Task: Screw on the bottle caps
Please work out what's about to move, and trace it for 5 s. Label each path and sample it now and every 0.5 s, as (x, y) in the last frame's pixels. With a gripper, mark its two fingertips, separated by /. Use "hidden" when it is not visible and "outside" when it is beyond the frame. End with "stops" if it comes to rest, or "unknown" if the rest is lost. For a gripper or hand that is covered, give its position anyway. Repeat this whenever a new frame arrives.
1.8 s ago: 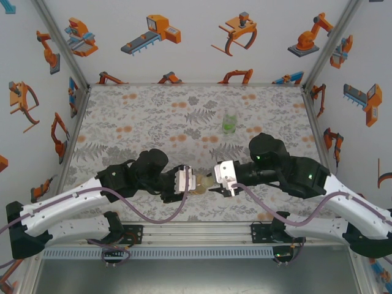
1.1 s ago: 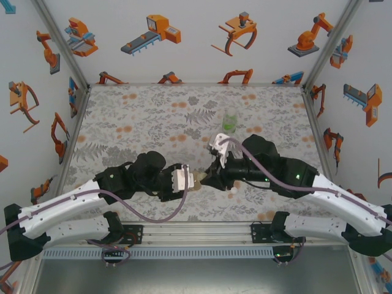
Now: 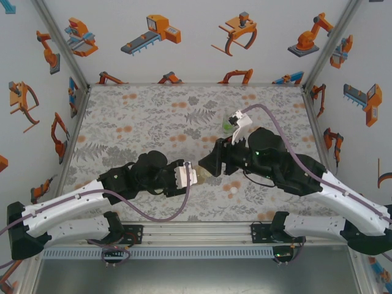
yellow-labeled bottle: (189, 177) (192, 183) (191, 183) (191, 184) (189, 182) (187, 179) (192, 180) (194, 186) (195, 189) (195, 189) (191, 185)
pale yellow bottle cap: (206, 173) (209, 179) (209, 180) (208, 181) (207, 178) (205, 173) (209, 177) (210, 183) (211, 185) (210, 185) (206, 180)
robot's left gripper: (193, 171)/(195, 185) (196, 179)/(196, 193) (196, 181)/(196, 195) (195, 181)/(195, 195) (192, 176)/(194, 190) (190, 175)/(192, 188) (196, 177)/(197, 191) (197, 184)/(196, 198) (198, 188)/(196, 202) (198, 188)/(196, 203) (194, 181)/(195, 195)
robot's right gripper: (202, 149)/(212, 144) (202, 178)/(203, 162) (199, 185)/(198, 171) (200, 184)/(200, 175) (199, 169)/(203, 163) (208, 160)/(213, 162) (208, 151)/(218, 148) (208, 186)/(207, 169) (206, 194)/(204, 179) (203, 190)/(201, 181) (201, 168)/(206, 164)

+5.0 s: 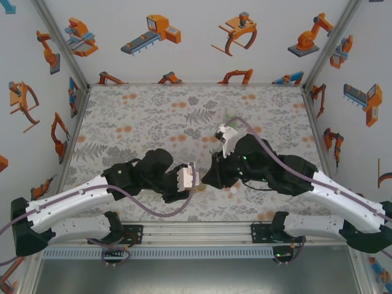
yellow-labeled bottle: (191, 185) (191, 182) (194, 181) (196, 184) (199, 187) (200, 189) (197, 188) (195, 187) (193, 183) (195, 184) (199, 188)
pale yellow bottle cap: (206, 180) (207, 176) (209, 175) hidden (214, 185) (215, 184) (213, 184) (210, 183) hidden hidden (213, 183)
robot's left gripper: (194, 181)/(194, 195) (193, 180)/(194, 194) (196, 180)/(198, 193) (203, 181)/(204, 195) (205, 186)/(204, 200) (203, 189)/(201, 203) (202, 190)/(200, 204) (199, 188)/(199, 202) (196, 180)/(197, 193) (202, 182)/(202, 196) (204, 189)/(202, 203)
robot's right gripper: (201, 167)/(207, 164) (209, 163)/(215, 165) (209, 163)/(215, 164) (206, 163)/(221, 159) (209, 178)/(214, 161) (209, 195)/(207, 180) (208, 192)/(206, 182) (203, 179)/(206, 172) (210, 164)/(216, 166) (211, 162)/(220, 155) (209, 188)/(209, 171)

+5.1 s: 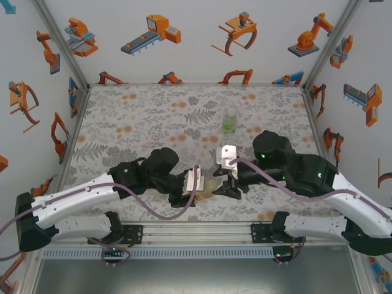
yellow-labeled bottle: (199, 189) (198, 189) (197, 190) (197, 186) (198, 180) (199, 177) (202, 175) (216, 162) (233, 146) (230, 137) (219, 131)
pale yellow bottle cap: (213, 183) (212, 184) (211, 185) (211, 180) (212, 174) hidden hidden hidden hidden hidden hidden
robot's left gripper: (204, 189)/(202, 203) (203, 189)/(201, 203) (202, 190)/(200, 204) (201, 181)/(202, 195) (201, 174)/(204, 187) (202, 173)/(205, 186) (202, 170)/(207, 187) (179, 145)/(193, 165) (158, 140)/(177, 152) (163, 145)/(180, 155) (166, 145)/(183, 155)
robot's right gripper: (208, 188)/(208, 172) (204, 188)/(204, 176) (201, 187)/(201, 176) (205, 169)/(209, 163) (210, 155)/(220, 155) (209, 153)/(219, 154) (212, 150)/(219, 151) (226, 134)/(234, 135) (236, 116)/(245, 117) (233, 110)/(241, 109) (218, 104)/(225, 103)

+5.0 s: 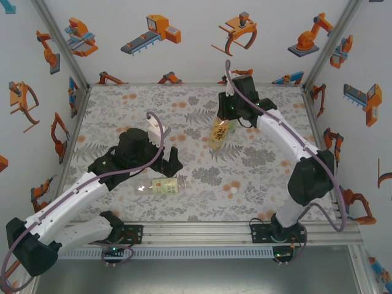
yellow-labeled bottle: (219, 131) (215, 122) (212, 119) stops
clear bottle with pale green label: (160, 186) (160, 186) (160, 186) (160, 186) (160, 186) (160, 186) (160, 186) (163, 186) (174, 181) (185, 174) (190, 173)
robot's left gripper: (166, 145)/(183, 155) (166, 142)/(184, 153) (166, 142)/(183, 153) (160, 139)/(178, 149) (146, 136)/(167, 143) (119, 135)/(143, 137) (110, 141)/(135, 142) (112, 143)/(136, 145) (142, 143)/(160, 150) (173, 154)/(183, 166) (196, 165)/(204, 176)
robot's right gripper: (218, 104)/(225, 103) (212, 92)/(219, 91) (206, 95)/(219, 92) (208, 89)/(221, 86) (182, 158)/(189, 146) (165, 194)/(167, 174) (157, 195)/(158, 176) (160, 195)/(160, 182) (177, 188)/(177, 174) (195, 182)/(193, 168) (197, 183)/(193, 171)

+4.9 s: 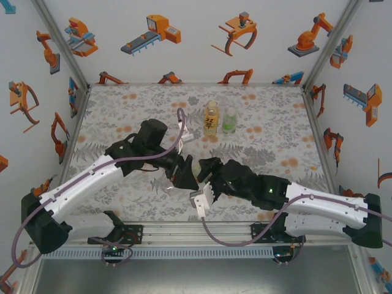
clear bottle with pale green label: (189, 173) (190, 173) (190, 168) (172, 147) (163, 143) (160, 141) stops
robot's left gripper: (195, 165)/(202, 176) (201, 172)/(207, 180) (192, 163)/(197, 170) (173, 142)/(179, 151) (161, 138)/(170, 149) (157, 136)/(166, 146) (158, 137)/(167, 147) (157, 137)/(166, 148) stops
robot's right gripper: (197, 183)/(193, 171) (198, 183)/(194, 172) (203, 182)/(198, 164) (205, 173)/(216, 154) (221, 168)/(236, 167) (226, 180)/(238, 180) (227, 182)/(236, 182) (218, 178)/(226, 177) (194, 170)/(202, 168) stops

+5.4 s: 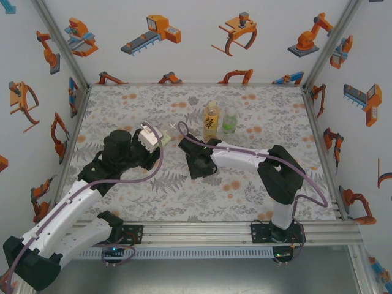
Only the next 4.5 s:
clear bottle with pale green label: (159, 142) (159, 142) (159, 142) (160, 142) (160, 141) (161, 141) (161, 141) (165, 147) (172, 157) (172, 171)
white bottle cap: (200, 178) (200, 178) (200, 178) (202, 178) (201, 178) hidden hidden hidden (214, 151) (211, 161)
robot's left gripper: (155, 138)/(164, 148) (154, 138)/(164, 148) (154, 138)/(164, 148) (155, 138)/(164, 147) (155, 137)/(165, 147) (157, 138)/(166, 147) (157, 138)/(166, 148) (161, 139)/(169, 149) (174, 150)/(179, 164) (179, 162)/(180, 179)
robot's right gripper: (192, 168)/(200, 167) (192, 170)/(200, 168) (192, 169)/(196, 169) (202, 166)/(207, 168) (196, 163)/(205, 164) (194, 171)/(203, 170) (195, 172)/(202, 171) (197, 170)/(204, 169) (209, 146)/(216, 143) (208, 158)/(211, 149)

